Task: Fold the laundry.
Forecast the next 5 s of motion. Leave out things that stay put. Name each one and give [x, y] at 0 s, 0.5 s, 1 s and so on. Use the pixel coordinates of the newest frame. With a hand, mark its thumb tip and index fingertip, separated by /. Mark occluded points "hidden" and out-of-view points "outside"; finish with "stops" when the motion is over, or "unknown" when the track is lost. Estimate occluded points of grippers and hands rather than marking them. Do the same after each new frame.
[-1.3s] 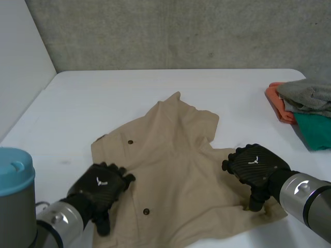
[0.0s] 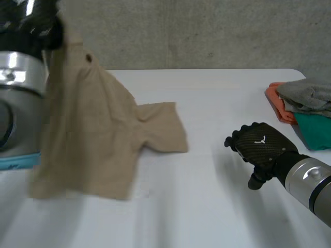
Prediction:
tan shorts: [96, 127] [116, 139] [136, 152] [154, 159] [159, 145] [164, 115] [162, 78] [160, 118] [163, 130] stops
left robot hand: [58, 41]/[62, 31] [71, 105]/[79, 85] [83, 169]/[96, 138] [93, 210]/[109, 173] [93, 157]/[104, 135] [89, 86]/[97, 79] [92, 42]/[100, 38] [103, 126]/[113, 110] [96, 160]/[107, 138] [97, 165]/[108, 147] [97, 169]/[109, 154]
right robot hand: [253, 186]/[227, 144] [239, 190]/[216, 155] [226, 193]/[205, 167] [218, 188]/[200, 168] [235, 146]/[220, 130] [246, 87]/[235, 75] [233, 51]/[224, 39] [223, 130]/[212, 113] [226, 164]/[214, 146] [227, 169]/[214, 153] [228, 174]/[214, 158]

